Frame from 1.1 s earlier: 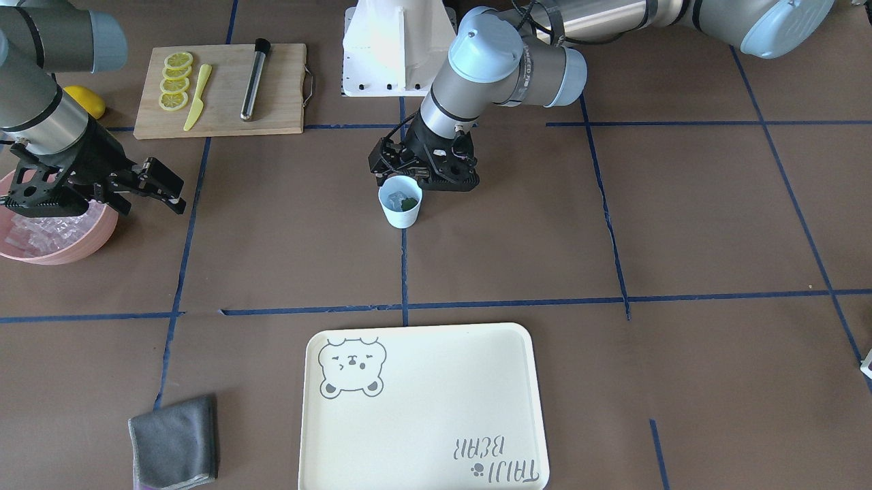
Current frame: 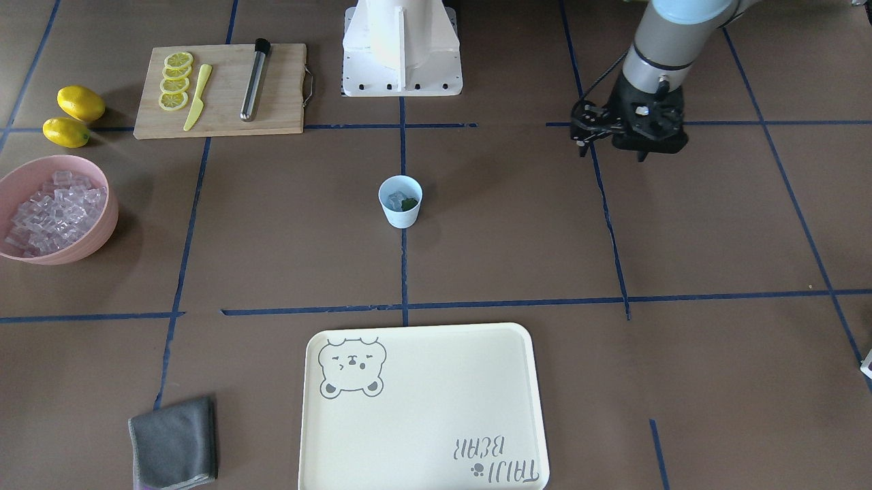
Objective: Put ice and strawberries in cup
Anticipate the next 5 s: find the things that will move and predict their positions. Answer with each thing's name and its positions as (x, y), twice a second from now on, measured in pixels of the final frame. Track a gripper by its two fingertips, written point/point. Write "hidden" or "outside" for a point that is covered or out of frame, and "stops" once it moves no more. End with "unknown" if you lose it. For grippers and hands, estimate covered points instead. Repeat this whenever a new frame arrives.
robot's left gripper: (626, 161)/(573, 157) (793, 138)/(736, 126) outside/(851, 126) outside/(860, 124) outside/(867, 132) outside outside outside stops

